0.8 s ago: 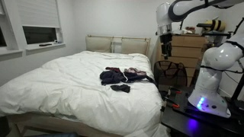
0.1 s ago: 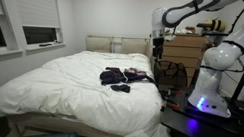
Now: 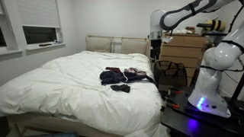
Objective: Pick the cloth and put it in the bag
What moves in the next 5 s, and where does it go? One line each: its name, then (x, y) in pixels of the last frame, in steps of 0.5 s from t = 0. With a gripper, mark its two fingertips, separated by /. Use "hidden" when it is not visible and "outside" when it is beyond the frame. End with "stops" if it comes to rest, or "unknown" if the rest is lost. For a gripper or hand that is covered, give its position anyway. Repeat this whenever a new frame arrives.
small black cloth: (121, 88) (121, 88) (121, 88) (121, 88) (121, 88) (121, 88) (121, 88) (121, 88) (121, 85) (121, 83) (126, 77)
gripper: (157, 60)/(153, 62) (148, 62)/(145, 65) (139, 66)/(135, 69) (133, 71)/(130, 75) (131, 77)/(127, 81) (129, 83)/(125, 87) (128, 87)/(126, 90) (127, 87)/(126, 88) (126, 86)/(126, 86) (126, 81)/(126, 81) (128, 74)/(128, 74)

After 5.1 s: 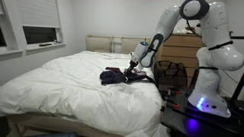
small black cloth: (127, 76) (133, 69) (137, 62) (143, 55) (150, 50) (158, 47) (167, 48) (174, 50) (176, 53) hidden hidden
gripper: (129, 73)/(128, 73) (135, 67)/(135, 67) (140, 59)/(140, 60) (145, 52)/(145, 52) (153, 47)/(152, 47) (161, 45)/(160, 45) (170, 44)/(170, 44) (175, 47)/(175, 47) (178, 50)/(178, 50) (179, 51)/(177, 50) (180, 52)/(175, 50)

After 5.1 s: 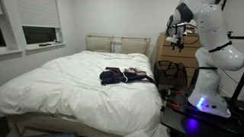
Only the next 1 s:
gripper: (180, 52)/(174, 50) (177, 50)/(169, 49) (174, 46)/(166, 46)

